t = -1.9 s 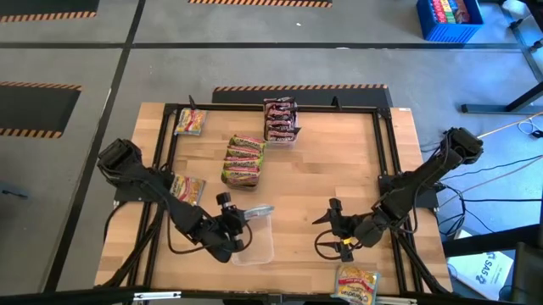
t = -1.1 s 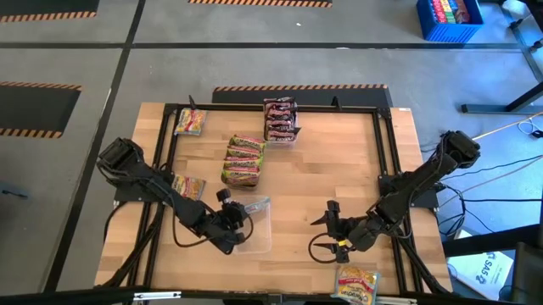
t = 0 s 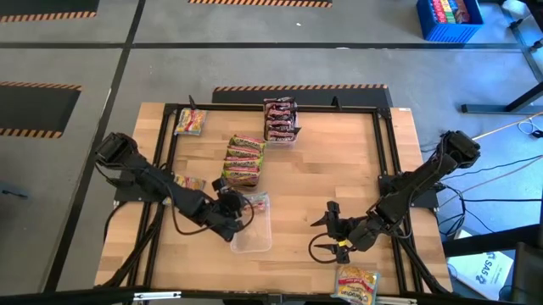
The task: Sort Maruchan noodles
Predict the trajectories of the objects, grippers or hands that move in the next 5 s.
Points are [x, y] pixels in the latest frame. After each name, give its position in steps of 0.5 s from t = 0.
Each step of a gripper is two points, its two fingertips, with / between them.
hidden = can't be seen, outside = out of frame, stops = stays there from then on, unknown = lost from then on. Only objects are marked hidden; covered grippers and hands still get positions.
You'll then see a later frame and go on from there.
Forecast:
yellow and blue noodle packet: [356, 285] [356, 285] [356, 285] [356, 285] [356, 285] [356, 284] [356, 284] [353, 281] [339, 269] [326, 249] [315, 224]
robot's left gripper: [243, 195]/[246, 204] [244, 198]/[247, 207] [214, 196]/[218, 204] [209, 192]/[213, 199] [209, 202]/[213, 210] [217, 217]/[219, 226] [233, 234]/[232, 245] [238, 233]/[238, 243] [241, 234]/[241, 245] [246, 227]/[246, 237] [251, 231]/[250, 241]
robot's right gripper: [314, 246]/[312, 228] [314, 246]/[312, 228] [315, 247]/[312, 229] [313, 245]/[311, 227] [314, 246]/[311, 228] [323, 261]/[318, 243] [338, 281]/[334, 265] [354, 291]/[357, 275] [350, 281]/[355, 266] [323, 247]/[329, 232] [312, 215]/[319, 201]

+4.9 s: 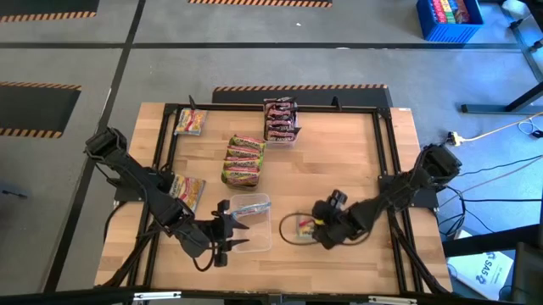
yellow and blue noodle packet: [315, 225] [314, 221] [314, 221] [314, 222] [314, 222] [312, 222] [314, 225] [317, 229] [319, 230] [318, 230] [315, 237]
robot's left gripper: [249, 229]/[249, 240] [268, 240]/[266, 251] [297, 234]/[297, 244] [305, 226]/[305, 235] [302, 218]/[302, 227] [302, 234]/[301, 243] [303, 230]/[303, 239] [302, 207]/[304, 216] [303, 232]/[302, 241] [304, 226]/[304, 235] [304, 208]/[305, 216]
robot's right gripper: [313, 219]/[320, 205] [328, 227]/[333, 211] [334, 232]/[340, 218] [330, 230]/[337, 218] [327, 231]/[333, 220] [324, 222]/[330, 209] [322, 214]/[328, 200] [327, 239]/[329, 224] [322, 219]/[328, 204] [323, 211]/[330, 197] [330, 232]/[334, 218]

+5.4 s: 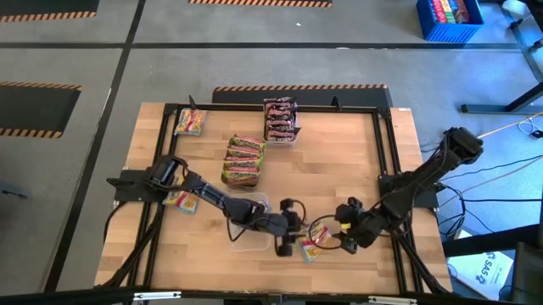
yellow and blue noodle packet: [316, 241] [316, 241] [315, 239] [314, 239] [312, 241] [312, 242] [313, 238] [307, 239] [295, 239] [289, 235] [288, 231]
robot's left gripper: [306, 226]/[306, 235] [303, 238]/[303, 247] [302, 233]/[302, 241] [302, 231]/[302, 240] [302, 231]/[302, 240] [304, 237]/[303, 246] [307, 226]/[307, 234] [296, 223]/[295, 232] [260, 231]/[260, 241] [251, 233]/[251, 242] [244, 198]/[247, 207]
robot's right gripper: [332, 235]/[335, 220] [330, 236]/[332, 225] [328, 233]/[331, 224] [326, 237]/[331, 229] [317, 238]/[321, 229] [313, 240]/[314, 230] [313, 239]/[315, 232] [313, 239]/[313, 233] [301, 247]/[300, 240] [297, 238]/[296, 230] [297, 237]/[296, 230]

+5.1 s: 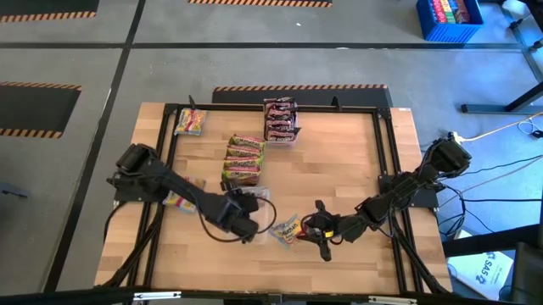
yellow and blue noodle packet: [252, 202] [250, 199] [249, 196] [248, 193] stops
yellow and blue noodle packet: [288, 230] [288, 230] [288, 230] [285, 225] [283, 221] [283, 220] [283, 219] [282, 217] [281, 215] [280, 213] [268, 207]
robot's left gripper: [244, 196]/[246, 204] [246, 189]/[248, 197] [245, 192]/[247, 201] [273, 207]/[273, 220] [279, 211]/[278, 229] [281, 212]/[280, 230] [281, 211]/[280, 229] [281, 213]/[280, 227] [280, 216]/[280, 225] [275, 215]/[274, 222] [245, 199]/[245, 206]
robot's right gripper: [297, 237]/[296, 230] [297, 237]/[296, 230] [296, 237]/[296, 229] [294, 228]/[295, 221] [292, 228]/[292, 220] [290, 226]/[290, 218] [289, 224]/[289, 216] [287, 222]/[287, 214] [287, 223]/[287, 213] [296, 226]/[295, 207] [311, 232]/[310, 216]

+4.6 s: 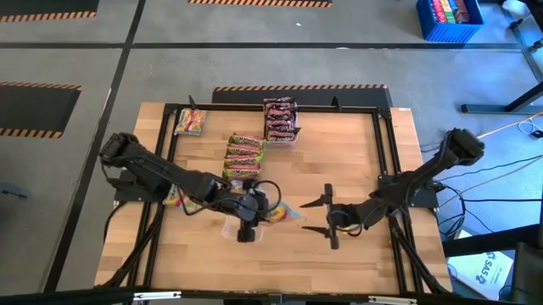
yellow and blue noodle packet: [280, 213] [265, 206] [253, 201] [251, 203] [250, 201] [251, 198] stops
robot's left gripper: [269, 212]/[268, 220] [245, 200]/[245, 207] [244, 201]/[244, 208] [247, 201]/[246, 208] [248, 196]/[247, 205] [250, 185]/[249, 195] [248, 187]/[248, 196] [222, 195]/[224, 206] [185, 189]/[192, 196] [175, 181]/[182, 187] [177, 183]/[183, 189]
robot's right gripper: [301, 227]/[300, 209] [311, 232]/[310, 215] [311, 231]/[310, 215] [311, 231]/[310, 215] [311, 232]/[310, 216] [311, 232]/[310, 216] [311, 233]/[310, 216] [309, 235]/[309, 219] [300, 239]/[300, 224] stops

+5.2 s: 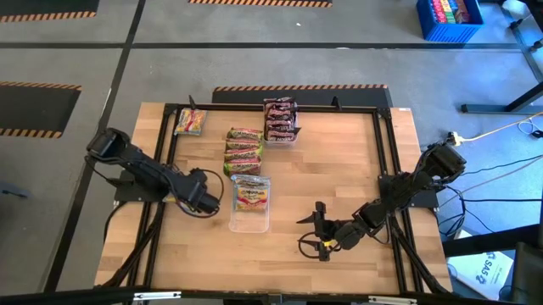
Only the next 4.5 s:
yellow and blue noodle packet: [184, 195] hidden [199, 238] [206, 244] [217, 254] [233, 256] [240, 255] [244, 253] [252, 250] [259, 246]
robot's left gripper: [181, 184]/[186, 191] [188, 197]/[193, 204] [199, 216]/[202, 225] [206, 231]/[208, 240] [217, 246]/[218, 255] [233, 243]/[234, 252] [234, 248]/[234, 257] [218, 263]/[217, 273] [244, 244]/[244, 253] [245, 243]/[246, 253]

